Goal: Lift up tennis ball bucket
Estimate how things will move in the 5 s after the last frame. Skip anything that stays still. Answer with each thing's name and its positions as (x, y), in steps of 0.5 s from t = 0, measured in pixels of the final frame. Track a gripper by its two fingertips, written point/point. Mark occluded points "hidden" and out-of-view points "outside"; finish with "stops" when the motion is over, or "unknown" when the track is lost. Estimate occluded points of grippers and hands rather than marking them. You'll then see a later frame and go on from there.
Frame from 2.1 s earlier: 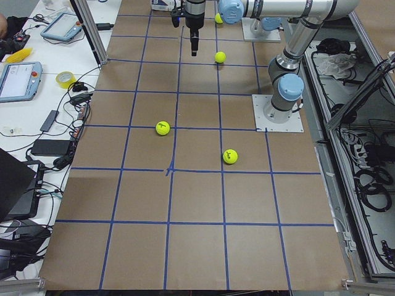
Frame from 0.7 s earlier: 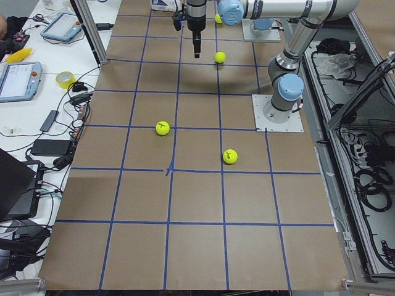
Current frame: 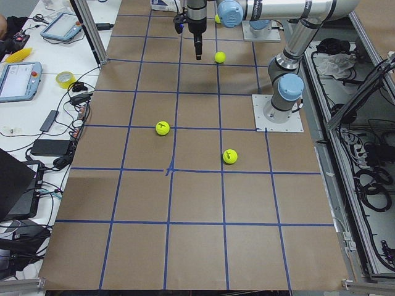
white tennis ball can: (166, 4) (166, 4) (166, 4) (166, 3) (165, 3) (165, 11) (164, 20) (163, 28) (163, 46) (167, 56) (172, 64)
left gripper: outside outside (150, 1)/(150, 7) (150, 1)/(150, 7) (150, 2)/(150, 8) (149, 12)/(152, 18) (149, 22)/(155, 28) (148, 32)/(157, 39) (154, 53)/(167, 56) (160, 65)/(174, 66) (164, 71)/(178, 72)
right gripper: (199, 60)/(199, 54) (199, 60)/(199, 54) (200, 60)/(199, 54) (200, 60)/(199, 54) (200, 60)/(199, 54) (199, 61)/(199, 55) (199, 62)/(199, 56) (198, 62)/(198, 56) (198, 71)/(198, 65) (198, 74)/(198, 67) (198, 76)/(198, 68)

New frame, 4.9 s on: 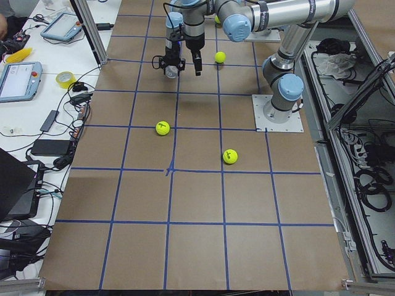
white tennis ball can: (172, 64) (171, 65) (171, 67) (170, 69) (170, 69) (170, 69) (170, 69) (170, 69) (165, 63) (161, 58) (158, 59)
left gripper: (165, 74)/(178, 75) (163, 58)/(176, 58) (160, 42)/(174, 42) (158, 25)/(172, 26) outside outside outside outside outside outside outside
right gripper: (198, 76)/(198, 68) (195, 76)/(195, 68) (192, 76)/(191, 68) (189, 76)/(187, 68) (181, 79)/(179, 72) (173, 83)/(171, 75) (172, 84)/(170, 76) (171, 84)/(170, 78) (166, 74)/(165, 68) (161, 65)/(159, 59) (158, 56)/(157, 51)

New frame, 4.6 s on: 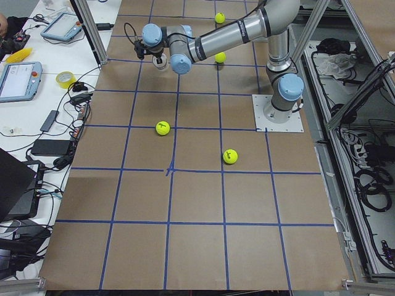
white tennis ball can: (159, 56) (158, 60) (157, 62) (156, 64) stops
right gripper: (160, 62)/(158, 56) (157, 54)/(156, 50) (155, 52)/(155, 48) (154, 54)/(154, 49) (155, 54)/(155, 49) (155, 54)/(156, 49) (157, 52)/(159, 45) (160, 48)/(163, 39) (163, 44)/(167, 33) (175, 54)/(178, 42) (186, 59)/(187, 49)

